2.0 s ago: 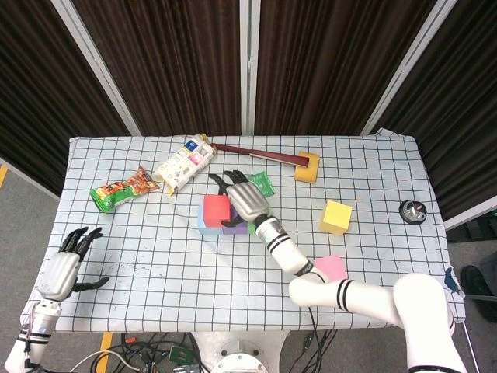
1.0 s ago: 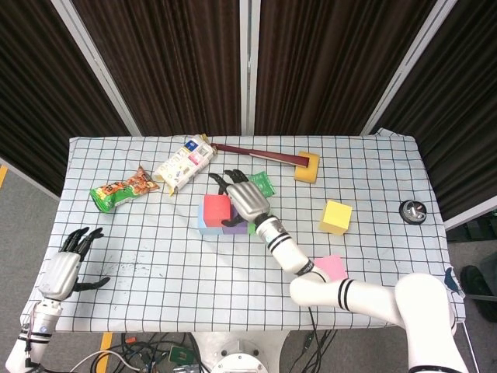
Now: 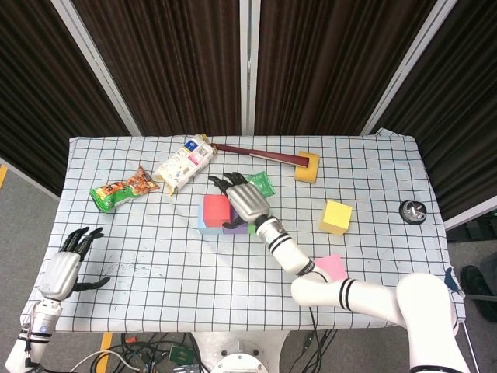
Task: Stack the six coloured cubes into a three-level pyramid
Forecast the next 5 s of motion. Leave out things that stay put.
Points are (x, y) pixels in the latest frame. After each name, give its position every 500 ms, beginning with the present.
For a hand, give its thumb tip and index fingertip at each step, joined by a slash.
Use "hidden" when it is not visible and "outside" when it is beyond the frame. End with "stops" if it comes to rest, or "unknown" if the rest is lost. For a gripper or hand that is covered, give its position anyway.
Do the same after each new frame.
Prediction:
pink cube: (328, 271) (328, 271) (328, 271) (328, 271) (329, 271) (329, 271) (327, 250) (293, 212) (261, 209) (253, 211) (247, 210)
right robot hand: (223, 225)/(209, 177) (244, 229)/(228, 179) (307, 249)/(290, 198) (322, 268)/(303, 220) (336, 284)/(313, 237) (340, 289)/(316, 244) (335, 267)/(316, 216) (299, 228)/(281, 174) (268, 222)/(245, 172) (259, 222)/(237, 174) (252, 220)/(230, 173)

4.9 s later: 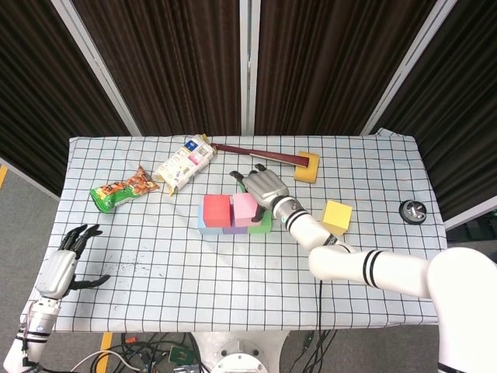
right robot hand: (252, 220)/(231, 173) (250, 220)/(229, 173) (248, 220)/(228, 173) (248, 220)/(228, 173) (247, 220)/(228, 173) (248, 220)/(228, 174) (247, 221)/(227, 174) (246, 221)/(227, 173) (246, 221)/(227, 174) (248, 221)/(228, 173) (281, 214)/(267, 164)

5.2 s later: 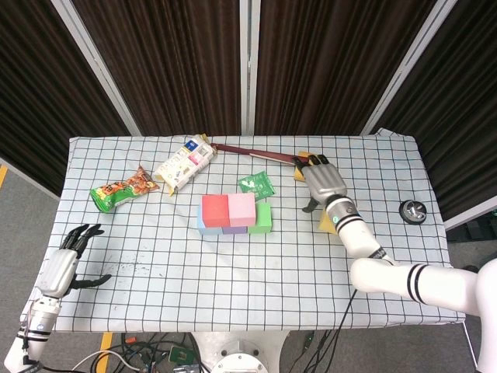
yellow cube: (335, 218) (335, 218) (335, 218) (334, 218) (335, 215) (315, 180) (246, 193) (226, 200) stops
right robot hand: (303, 210)/(293, 158) (338, 224)/(332, 174) (342, 227)/(338, 179) (338, 232)/(334, 183) (338, 228)/(337, 180) (320, 196)/(319, 143) (258, 205)/(227, 152) (236, 211)/(206, 160) stops

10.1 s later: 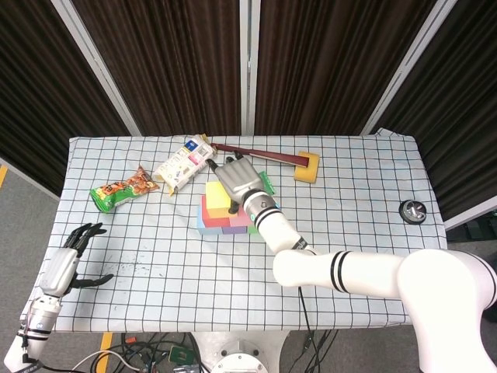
left robot hand: (113, 275)/(106, 231) (113, 275)/(106, 231) (113, 275)/(106, 231) (113, 275)/(106, 231) (118, 275)/(112, 231) (117, 273)/(110, 230) (113, 273)/(106, 229) (113, 273)/(105, 229) (113, 274)/(105, 231) (109, 272)/(101, 229) (103, 270)/(96, 227)
right robot hand: (231, 212)/(207, 160) (231, 212)/(207, 160) (230, 214)/(207, 162) (233, 214)/(210, 161) (291, 203)/(272, 146) (313, 203)/(304, 150) (288, 207)/(286, 159) (273, 209)/(274, 163) (269, 209)/(270, 163) (281, 209)/(279, 161) (298, 210)/(292, 159)

